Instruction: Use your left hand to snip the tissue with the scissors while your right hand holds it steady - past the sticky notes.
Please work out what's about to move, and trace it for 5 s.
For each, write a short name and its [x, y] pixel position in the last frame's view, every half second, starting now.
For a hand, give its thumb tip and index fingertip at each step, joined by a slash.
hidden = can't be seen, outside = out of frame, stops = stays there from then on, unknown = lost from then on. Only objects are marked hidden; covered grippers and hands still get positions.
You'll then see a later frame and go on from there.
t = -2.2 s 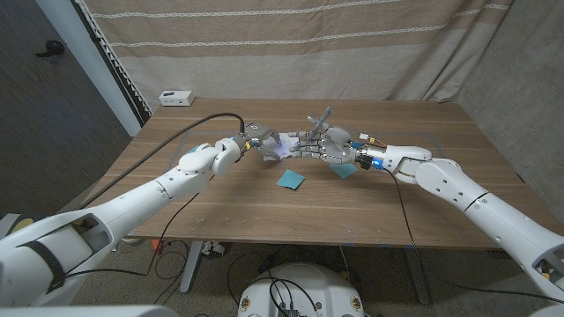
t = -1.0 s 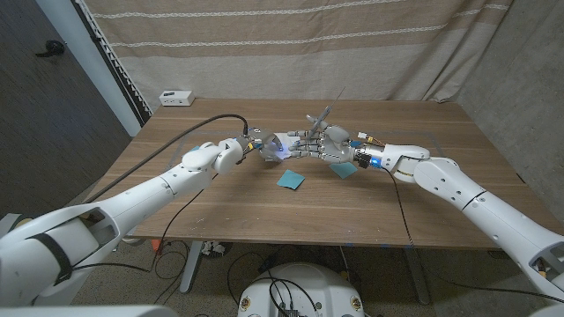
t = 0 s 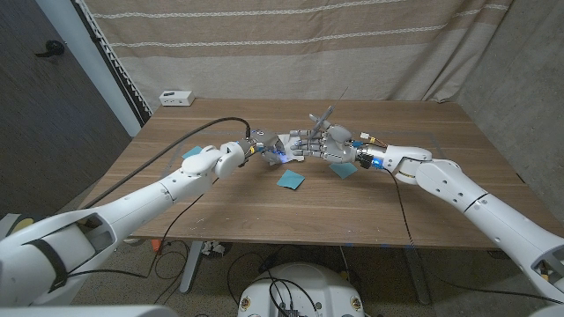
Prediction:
white tissue: [287, 147] [286, 148] [285, 134] [282, 123] [284, 120] [285, 117] [287, 115] [288, 114] [290, 115] [296, 116] [299, 117]
grey scissors: [323, 119] [324, 120] [323, 121] [322, 126] [319, 133] [313, 139] [306, 145] [302, 148] [301, 149] stops
left robot hand: [281, 162]/[285, 153] [281, 158]/[285, 152] [278, 142]/[281, 137] [273, 132]/[277, 128] [272, 129]/[277, 123] [271, 125]/[276, 118] [272, 123]/[277, 116] [273, 122]/[279, 116] [275, 123]/[281, 117] [281, 124]/[286, 117] [284, 124]/[290, 118]
right robot hand: [310, 115]/[290, 133] [311, 116]/[291, 133] [310, 117]/[290, 135] [307, 123]/[288, 141] [305, 130]/[288, 149] [300, 137]/[285, 158] [293, 145]/[280, 166] [289, 150]/[278, 174] [287, 153]/[277, 178] [285, 155]/[277, 181] [284, 157]/[277, 183]

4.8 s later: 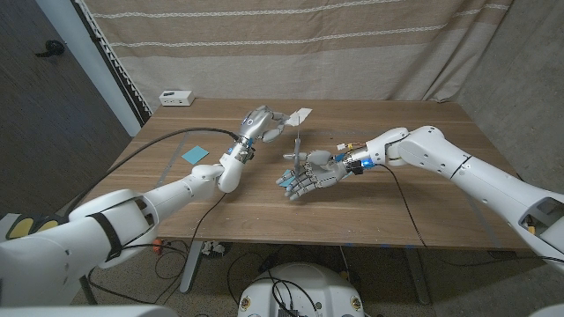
left robot hand: [284, 124]/[289, 118] [285, 124]/[291, 118] [286, 124]/[292, 118] [288, 125]/[294, 120] [289, 126]/[295, 121] [289, 126]/[294, 120] [289, 126]/[294, 121] [290, 128]/[296, 123] stops

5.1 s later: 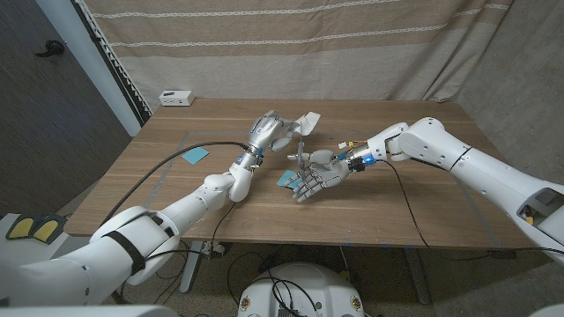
white tissue: [307, 123] [307, 123] [307, 123] [305, 123] [302, 122] [300, 122] [296, 120] stops
grey scissors: [301, 150] [302, 150] [302, 150] [302, 150] [302, 150] [302, 150] [303, 147] [304, 143] [305, 138] [306, 133] [306, 129]
left robot hand: [293, 130]/[299, 125] [293, 131]/[299, 126] [293, 131]/[299, 126] [291, 131]/[297, 126] [288, 131]/[293, 126] [285, 131]/[289, 126] [283, 131]/[287, 125] [282, 130]/[286, 124] stops
right robot hand: [288, 157]/[283, 185] [289, 157]/[284, 185] [289, 160]/[284, 185] [292, 162]/[286, 184] [295, 165]/[288, 183] [299, 167]/[290, 182] [299, 165]/[290, 180] [300, 161]/[290, 175] [301, 155]/[291, 168] [302, 148]/[292, 162] [302, 144]/[292, 157]

